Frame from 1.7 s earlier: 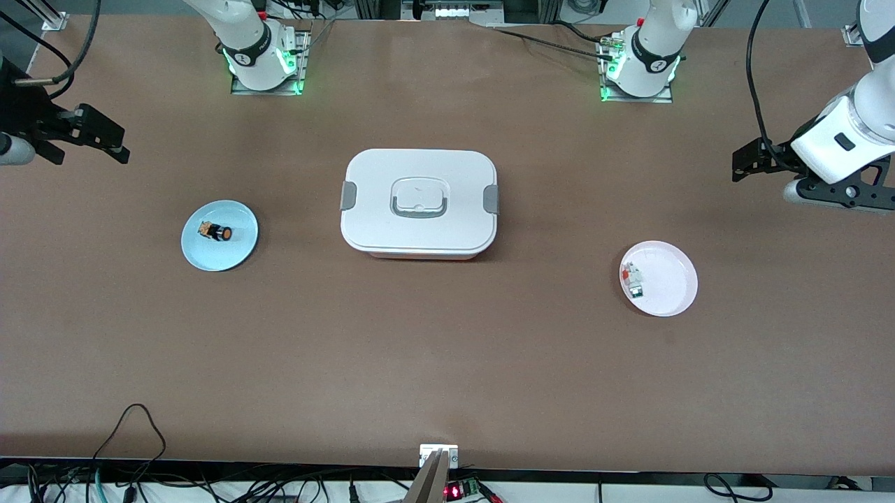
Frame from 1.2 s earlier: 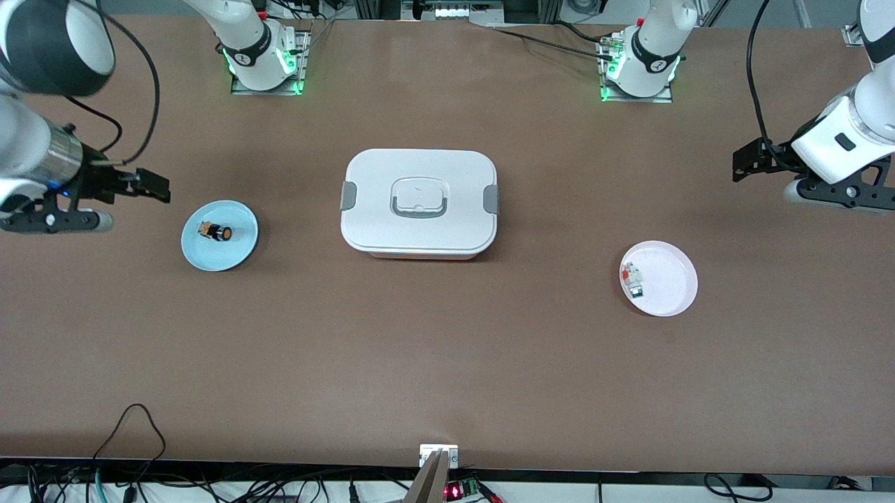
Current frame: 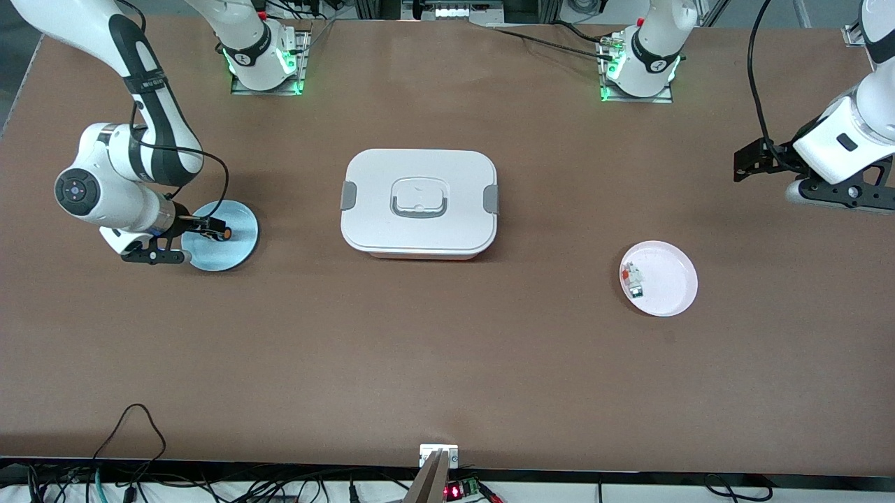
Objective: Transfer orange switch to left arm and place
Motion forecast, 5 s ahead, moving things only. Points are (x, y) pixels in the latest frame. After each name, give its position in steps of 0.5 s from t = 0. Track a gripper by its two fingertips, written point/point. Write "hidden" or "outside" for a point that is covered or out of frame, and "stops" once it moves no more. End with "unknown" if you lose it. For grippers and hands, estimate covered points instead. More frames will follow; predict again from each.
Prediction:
orange and black switch: (215, 232) (215, 232) (215, 232) (215, 232) hidden hidden hidden (382, 205) (452, 174) (521, 155) (575, 136)
robot's left gripper: (737, 177)/(792, 184) (737, 177)/(792, 184) (737, 177)/(792, 184) (737, 177)/(792, 184) (737, 177)/(792, 184) (736, 177)/(792, 184) (736, 177)/(792, 184) (737, 177)/(793, 184) (736, 177)/(791, 184) (685, 146)/(720, 158) (652, 147)/(659, 164)
robot's right gripper: (183, 229)/(219, 231) (187, 230)/(222, 232) (194, 231)/(229, 233) (201, 232)/(227, 233) (202, 236)/(229, 237) (198, 258)/(228, 248) (251, 263)/(280, 242) (352, 232)/(374, 202) (445, 187)/(463, 152) (516, 177)/(532, 141) (569, 160)/(591, 122)

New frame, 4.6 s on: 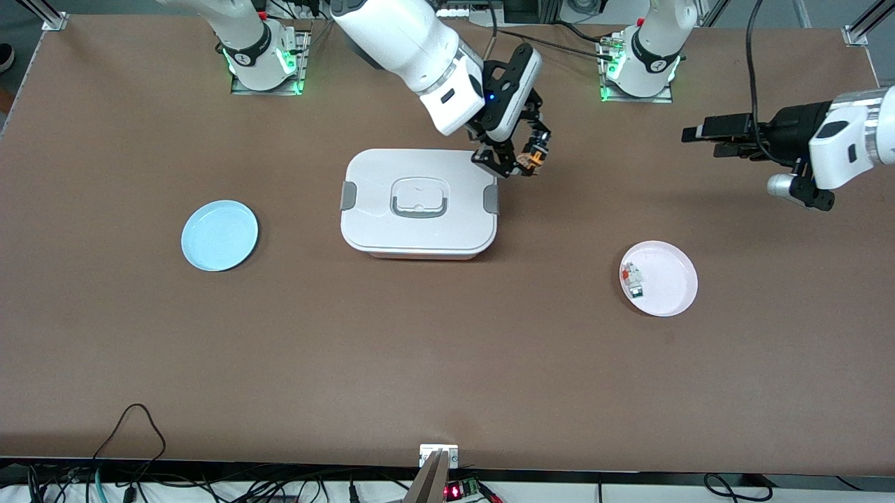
orange and black switch: (534, 152) (584, 132) (596, 122) (598, 119) (598, 119) (598, 119) (598, 119) (621, 142) (646, 198) hidden hidden
robot's left gripper: (684, 136)/(711, 151) (645, 150)/(644, 166) (617, 158)/(605, 164) (600, 140)/(590, 148) (593, 133)/(586, 138) (591, 131)/(586, 135) (591, 127)/(586, 131) (610, 152)/(610, 157) (634, 202)/(639, 213) (671, 258)/(676, 274) (664, 281)/(667, 297)
robot's right gripper: (530, 173)/(547, 136) (576, 156)/(598, 118) (588, 145)/(609, 106) (589, 146)/(611, 108) (590, 146)/(611, 108) (591, 145)/(612, 106) (583, 150)/(612, 99) (583, 150)/(613, 99) (514, 218)/(548, 172) (399, 261)/(434, 223) (294, 261)/(333, 231)

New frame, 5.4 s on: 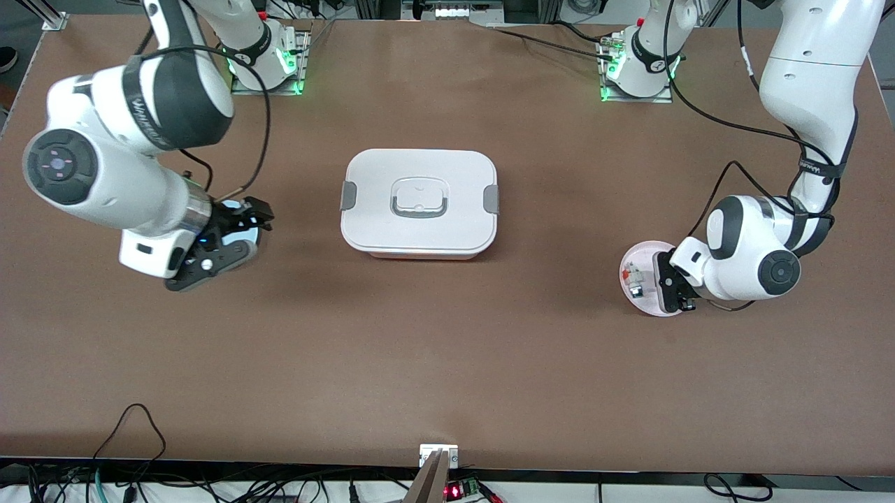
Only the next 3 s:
robot's left gripper: (658, 272)/(660, 288) (664, 260)/(668, 292) (697, 232)/(711, 272) (723, 196)/(761, 224) (733, 196)/(788, 203) (731, 188)/(785, 193) (731, 187)/(784, 193)
robot's right gripper: (220, 248)/(265, 227) (176, 216)/(229, 209) (123, 197)/(177, 196) (103, 176)/(159, 179) (98, 169)/(155, 172) stops

